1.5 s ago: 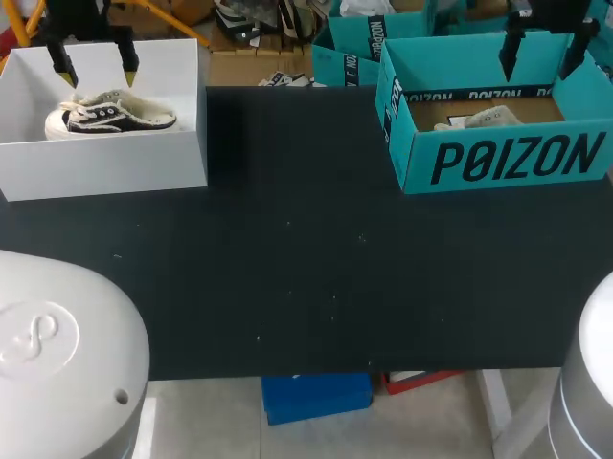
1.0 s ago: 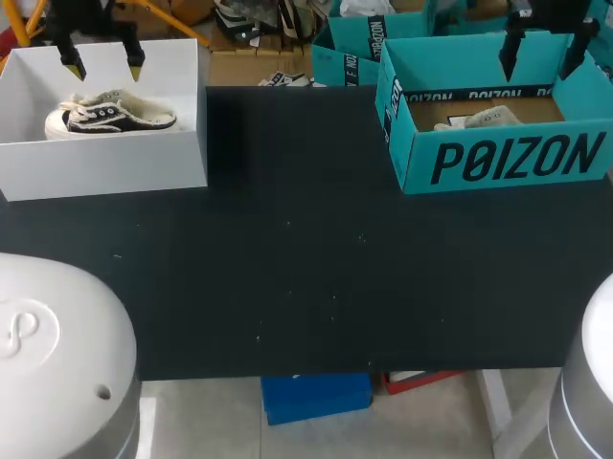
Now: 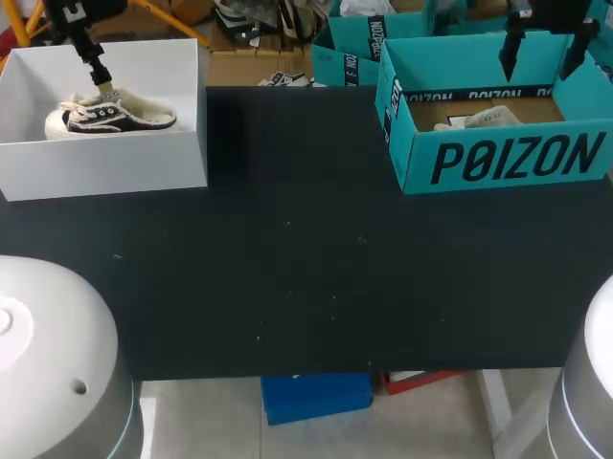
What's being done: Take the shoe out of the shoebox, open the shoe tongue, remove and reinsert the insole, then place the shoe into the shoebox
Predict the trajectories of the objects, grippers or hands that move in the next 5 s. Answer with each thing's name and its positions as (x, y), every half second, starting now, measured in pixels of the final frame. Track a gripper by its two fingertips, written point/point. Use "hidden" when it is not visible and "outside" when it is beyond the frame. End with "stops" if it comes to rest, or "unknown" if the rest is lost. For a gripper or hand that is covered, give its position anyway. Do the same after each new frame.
black and white canvas shoe: (113, 119) (113, 119) (113, 119) (113, 119) (113, 119) (113, 119) (113, 119) (114, 118) (117, 107) (133, 94) (165, 100)
robot's left gripper: (92, 61)/(106, 90) (102, 63)/(96, 95) (92, 74)/(88, 103) (95, 93)/(93, 107) (101, 105)/(99, 118) (110, 117)/(108, 128) (119, 126)/(117, 136) (123, 137)/(123, 138) (127, 117)/(127, 118) (127, 84)/(126, 85) (171, 67)/(171, 69)

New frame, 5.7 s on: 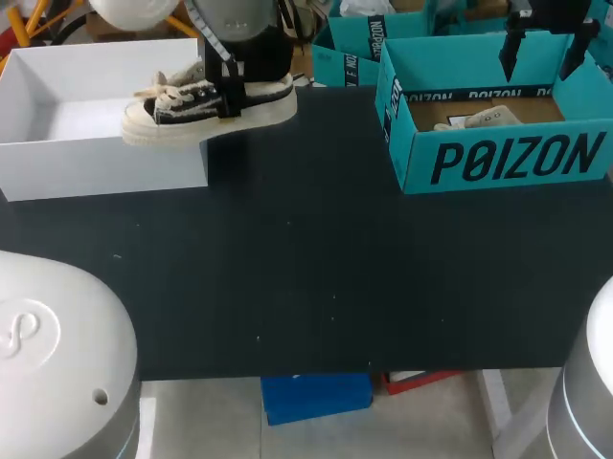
black and white canvas shoe: (210, 108) (241, 184) (264, 218) (266, 222) (268, 225) stops
robot's left gripper: (227, 120)/(227, 122) (256, 201)/(256, 203) (277, 231)/(277, 233) (281, 240)/(281, 249) (291, 192)/(289, 232) (243, 157)/(242, 195) (206, 170)/(199, 208) (199, 170)/(191, 208) stops
robot's right gripper: (509, 79)/(558, 78) (509, 79)/(558, 78) (509, 79)/(558, 78) (509, 79)/(558, 78) (509, 79)/(558, 78) (509, 79)/(558, 78) (509, 79)/(558, 78) (509, 79)/(558, 78) (508, 78)/(557, 78) (467, 57)/(508, 48) (459, 105)/(485, 80)

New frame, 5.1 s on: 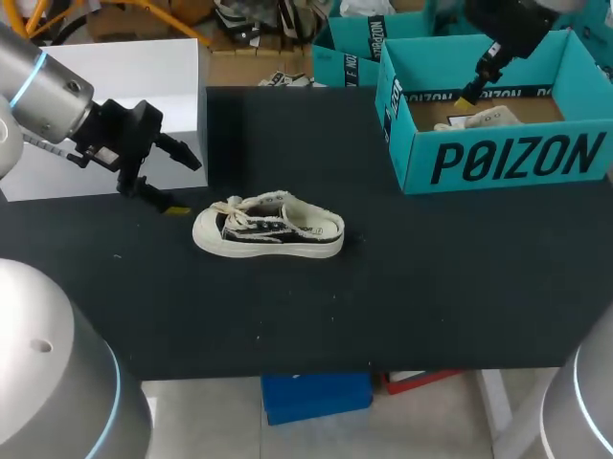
robot's right gripper: (462, 108)/(483, 79) (452, 134)/(458, 96) (411, 194)/(417, 151) (376, 210)/(381, 168) (366, 212)/(368, 170) (359, 225)/(361, 184) (334, 239)/(336, 198) (316, 248)/(317, 209) (310, 253)/(312, 215) (306, 252)/(309, 215) (303, 256)/(306, 219)

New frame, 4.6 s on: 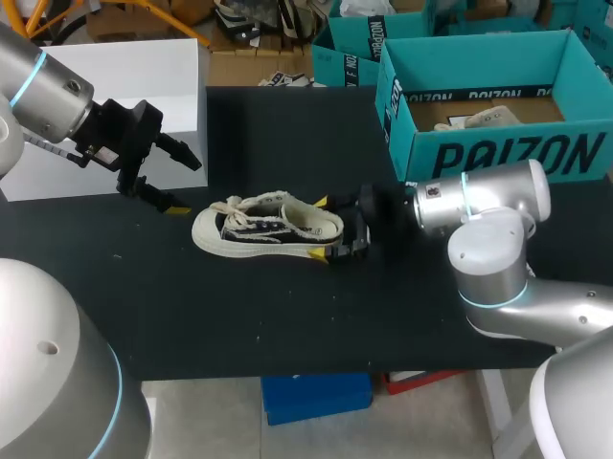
robot's left gripper: (198, 170)/(189, 209) (198, 170)/(189, 208) (198, 170)/(189, 209) (203, 162)/(201, 200) (223, 179)/(243, 212) (225, 179)/(247, 213) (215, 183)/(250, 207) (225, 192)/(272, 201) (227, 190)/(276, 199) (247, 201)/(296, 209) (254, 207)/(295, 216)

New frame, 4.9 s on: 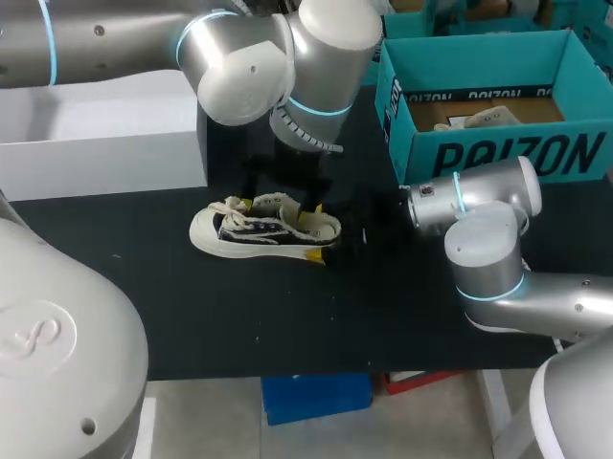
robot's left gripper: (252, 206)/(295, 215) (257, 213)/(290, 222) (275, 216)/(279, 217) (267, 206)/(267, 206) (243, 197)/(244, 198) (229, 190)/(230, 190) (224, 182)/(224, 182) (219, 187)/(219, 187) (203, 199)/(204, 199) (193, 210)/(193, 210) (185, 207)/(201, 205)

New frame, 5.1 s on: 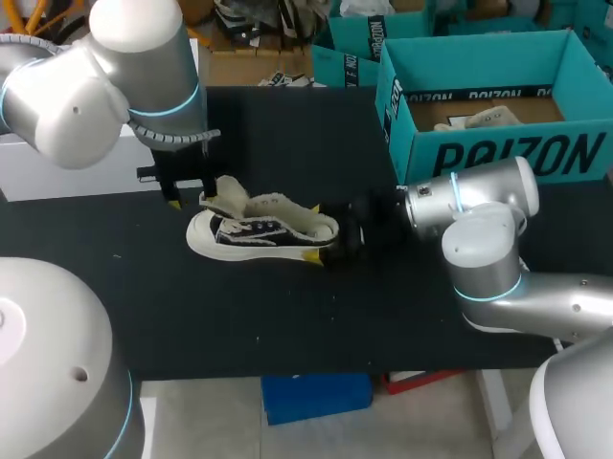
robot's left gripper: (186, 203)/(210, 200) (209, 182)/(256, 191) (249, 173)/(264, 183) (266, 182)/(266, 182) (266, 184)/(266, 184) (270, 183)/(270, 183) (270, 196)/(270, 196) (269, 202)/(269, 202) (269, 215)/(269, 215) (274, 228)/(274, 228) (273, 238)/(273, 238)

